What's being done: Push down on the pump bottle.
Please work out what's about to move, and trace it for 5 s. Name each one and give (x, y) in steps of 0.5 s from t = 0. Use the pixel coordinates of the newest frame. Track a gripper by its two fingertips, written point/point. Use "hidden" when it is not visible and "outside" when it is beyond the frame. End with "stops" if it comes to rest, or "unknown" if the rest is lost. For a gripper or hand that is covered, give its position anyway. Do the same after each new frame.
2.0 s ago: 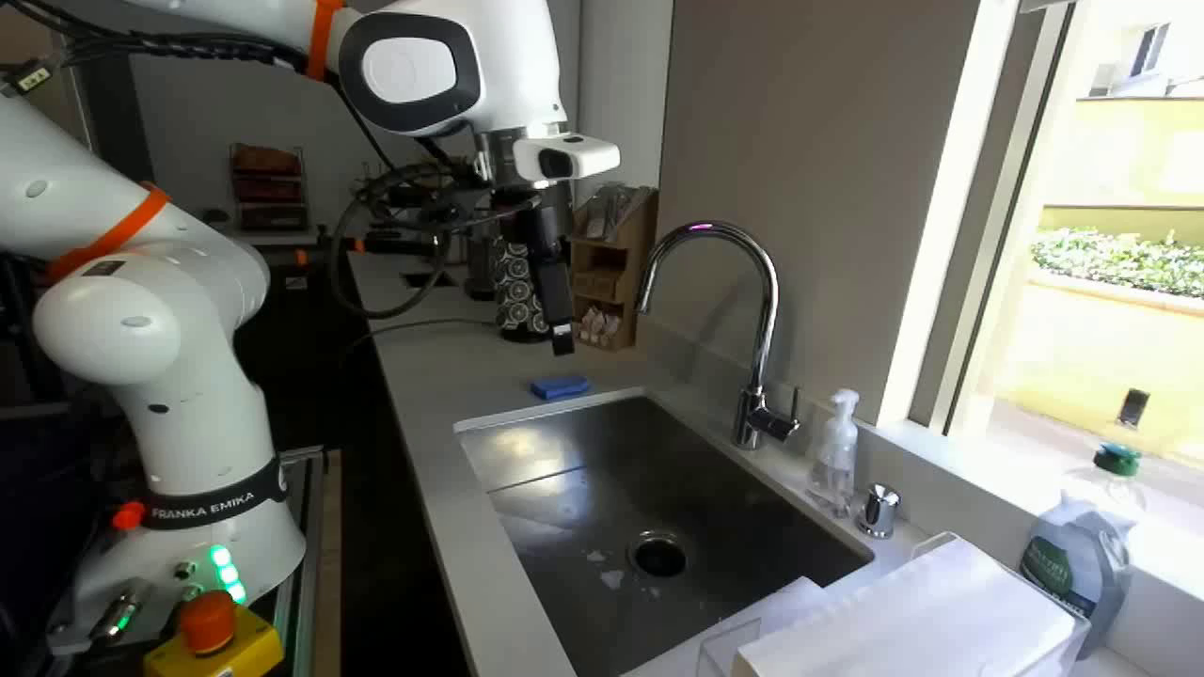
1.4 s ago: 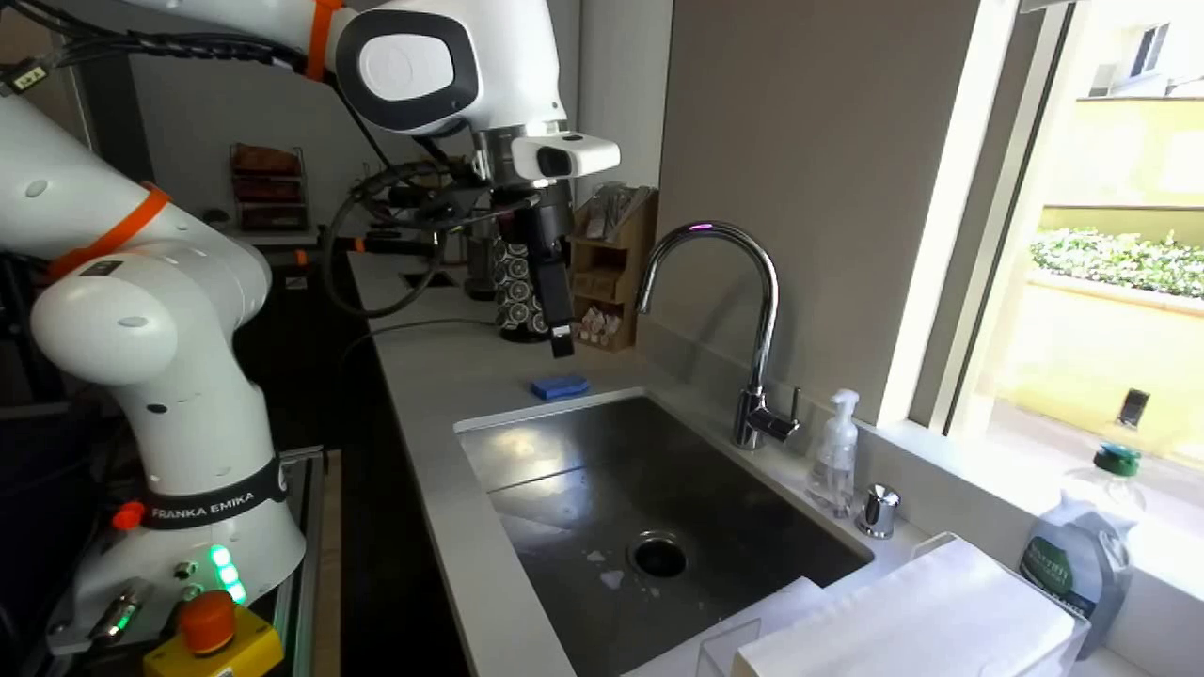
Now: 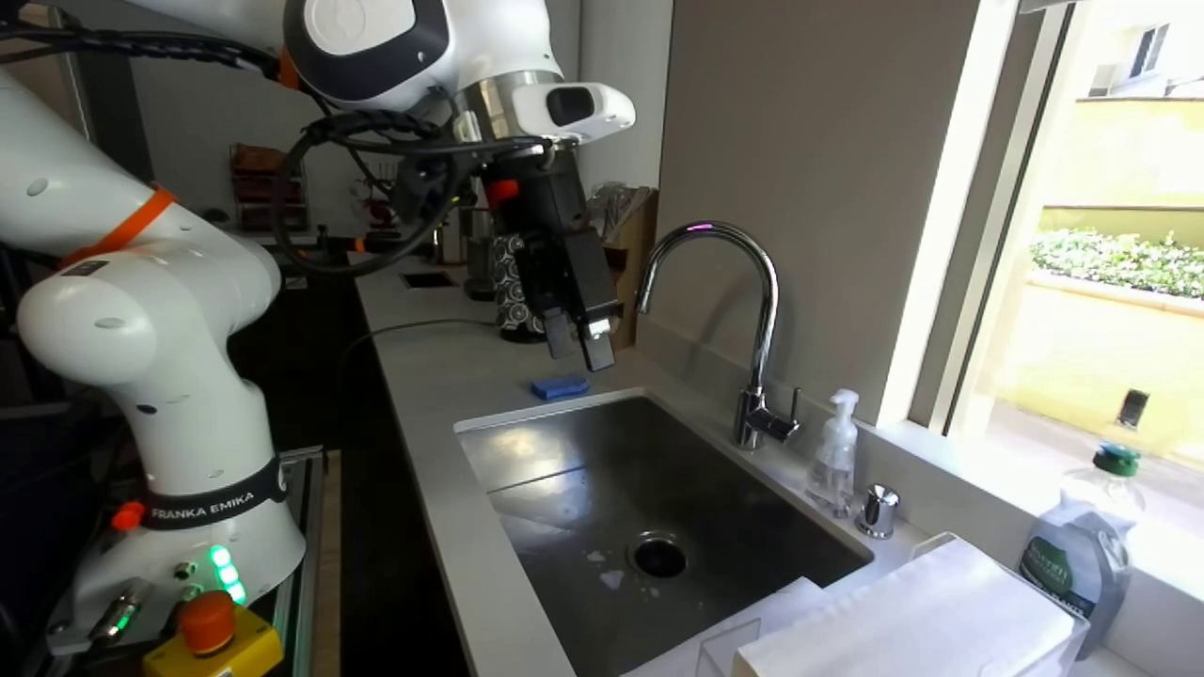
gripper: (602, 368)/(565, 358) (661, 379)/(621, 361) (699, 397)/(655, 370) (726, 410)/(677, 382) (740, 426)/(694, 394) (799, 424)/(751, 392) (850, 414)/(795, 387) (863, 399)/(815, 379) (854, 392)/(839, 385) (850, 390)/(850, 390) (852, 390)/(852, 390)

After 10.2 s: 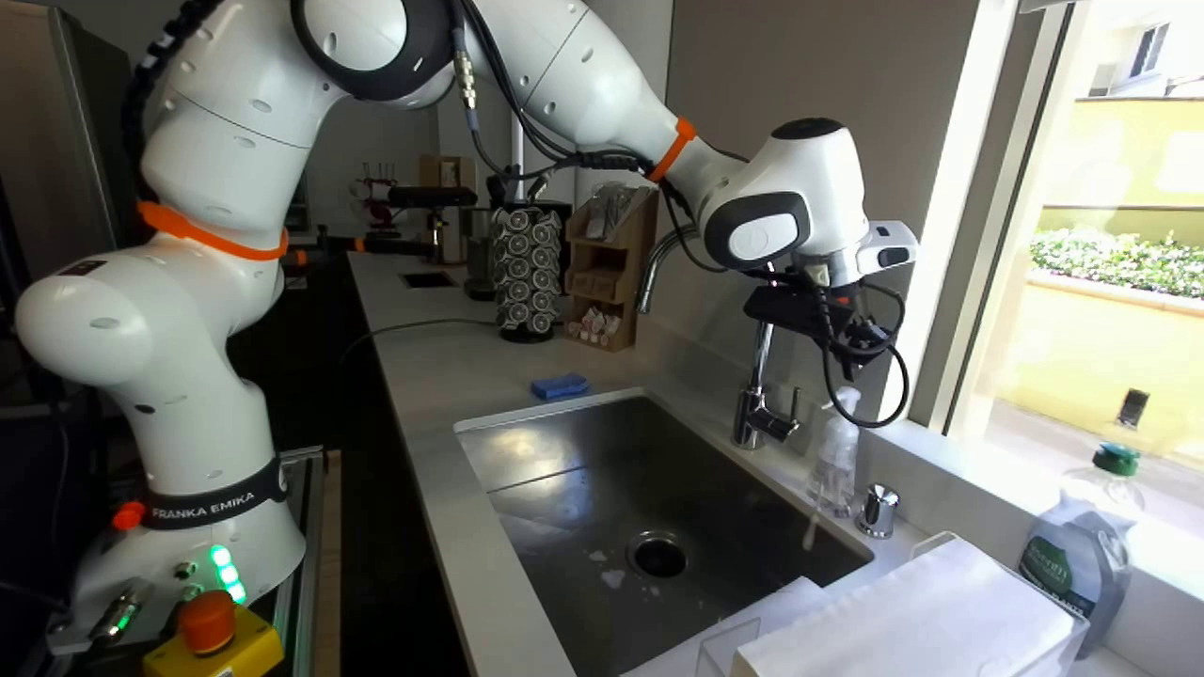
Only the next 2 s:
gripper: (854, 379)/(854, 379) (852, 358)/(851, 358) (866, 344)/(835, 336) (861, 332)/(805, 318) (830, 330)/(778, 312)

